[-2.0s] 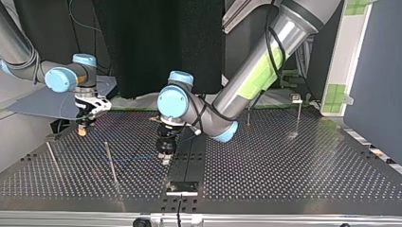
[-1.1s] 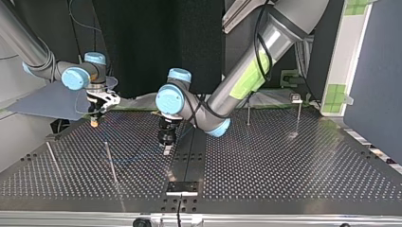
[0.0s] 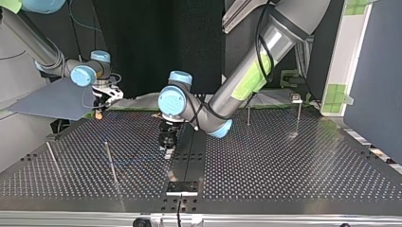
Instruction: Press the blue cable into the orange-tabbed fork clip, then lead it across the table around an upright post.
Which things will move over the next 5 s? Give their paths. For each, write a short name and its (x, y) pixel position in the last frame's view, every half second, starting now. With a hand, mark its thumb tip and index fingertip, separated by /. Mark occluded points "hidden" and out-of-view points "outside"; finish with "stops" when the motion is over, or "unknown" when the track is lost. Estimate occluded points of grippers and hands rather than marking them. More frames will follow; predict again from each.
robot's left gripper: (166, 154) (166, 154) (165, 154) (165, 154) (165, 154) (166, 154) (165, 153) (165, 152) (170, 151) (175, 147) (177, 140)
robot's right gripper: (102, 114) (101, 108) (101, 104) (100, 99) (98, 98) (97, 98) (94, 100) (95, 98) stops

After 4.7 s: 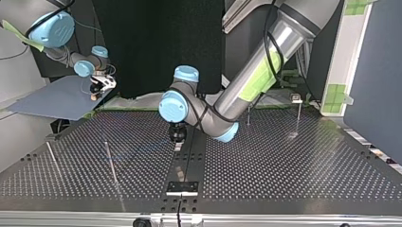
robot's left gripper: (177, 145) (177, 138) (180, 132) stops

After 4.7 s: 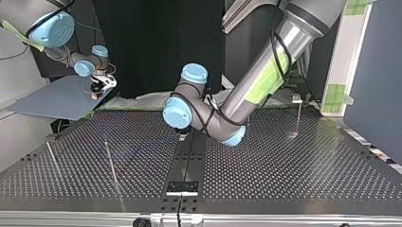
blue cable: (131, 152) (131, 152) (131, 146) (145, 115) (159, 89) (160, 88) (160, 90) (160, 85) (160, 95) (160, 86) (160, 89)
human hand: outside (74, 124)/(78, 150) (86, 129)/(87, 145) (97, 134)/(98, 140) outside outside outside outside outside outside outside

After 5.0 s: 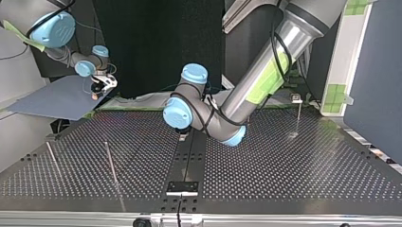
blue cable: (160, 89) (166, 84) (164, 83) (163, 85) (166, 82) (167, 81) (164, 88) (162, 95) (157, 100) (154, 101) (154, 98)
robot's left gripper: (182, 135) (182, 135) (176, 132) (179, 133) (170, 144) (174, 136) (176, 126) (174, 125) (174, 125) (173, 128) (155, 142)
robot's right gripper: (98, 96) (111, 88) (113, 85) (113, 85) (114, 80) (111, 84) (111, 98) (108, 108) (100, 107) (91, 115) (98, 102)

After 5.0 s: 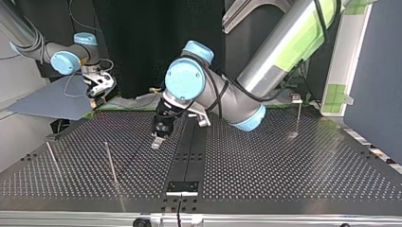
blue cable: (154, 98) (150, 100) (147, 101) (144, 102) (142, 102) (143, 102) (144, 103) (144, 103) (143, 103) (137, 103) (129, 102)
robot's left gripper: (155, 142) (143, 135) (133, 127) (124, 134) (127, 131) (135, 133) (134, 135) (142, 136) (142, 136) (127, 131) (122, 116)
robot's right gripper: (98, 102) (102, 98) (103, 98) (103, 98) (104, 98) (104, 98) (104, 98) (104, 97) (104, 97) (98, 102) (90, 108)

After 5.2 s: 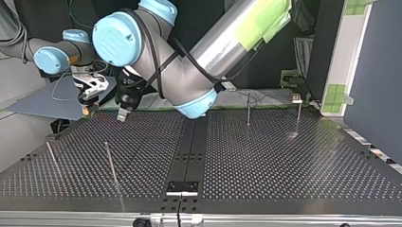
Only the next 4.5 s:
blue cable: (129, 102) (129, 102) (131, 107) (130, 107) (130, 107) (130, 107) (134, 107) (139, 107) (145, 105) (147, 106)
robot's left gripper: (125, 113) (133, 112) (137, 116) (136, 116) (123, 113) (115, 120) (115, 119) (117, 123) (129, 125) (139, 133)
robot's right gripper: (90, 109) (81, 113) (77, 108) (67, 114) (67, 119) (68, 122) (73, 123) (82, 122) stops

